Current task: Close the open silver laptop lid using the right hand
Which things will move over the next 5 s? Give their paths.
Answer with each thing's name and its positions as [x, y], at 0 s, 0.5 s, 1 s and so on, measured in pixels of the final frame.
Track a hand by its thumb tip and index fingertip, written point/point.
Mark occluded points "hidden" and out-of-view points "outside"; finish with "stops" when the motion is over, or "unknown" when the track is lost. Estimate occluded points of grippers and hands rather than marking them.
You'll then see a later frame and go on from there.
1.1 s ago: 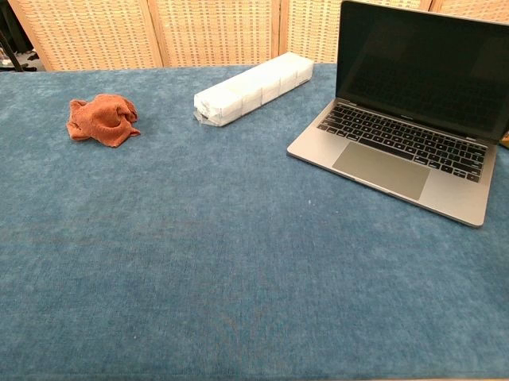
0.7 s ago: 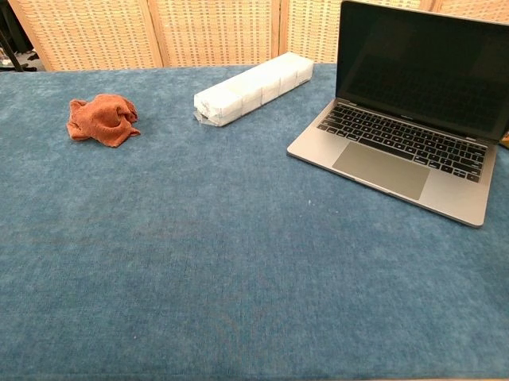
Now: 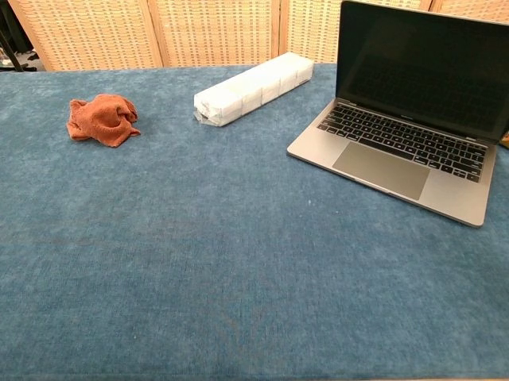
silver laptop: [410, 116] [410, 116] [410, 116] [410, 116] [410, 116] [410, 116] [410, 117] [409, 123] [406, 134] [402, 145] [399, 152]
black and white robot hand: outside [441, 109]/[415, 0] [442, 92]/[401, 1] [480, 64]/[440, 0] [478, 78]/[435, 0] [476, 88]/[433, 6] [478, 98]/[433, 16] [483, 121]/[432, 36] [487, 158]/[430, 69] [487, 195]/[424, 105] [482, 228]/[417, 137]

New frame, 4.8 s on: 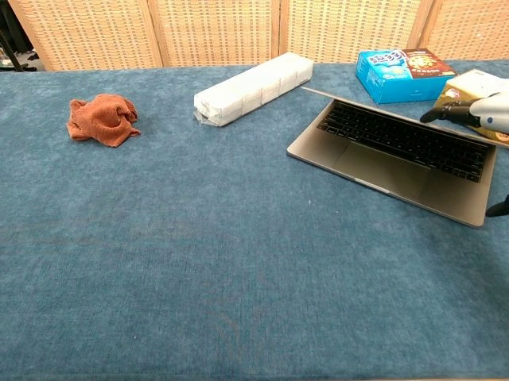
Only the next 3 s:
silver laptop: [400, 149] [397, 156] [394, 159] stops
black and white robot hand: [487, 214]/[421, 121] [476, 249]/[410, 160] [471, 283]/[410, 193] [461, 295]/[398, 206] [474, 241]/[406, 149] [502, 184]/[431, 58] outside

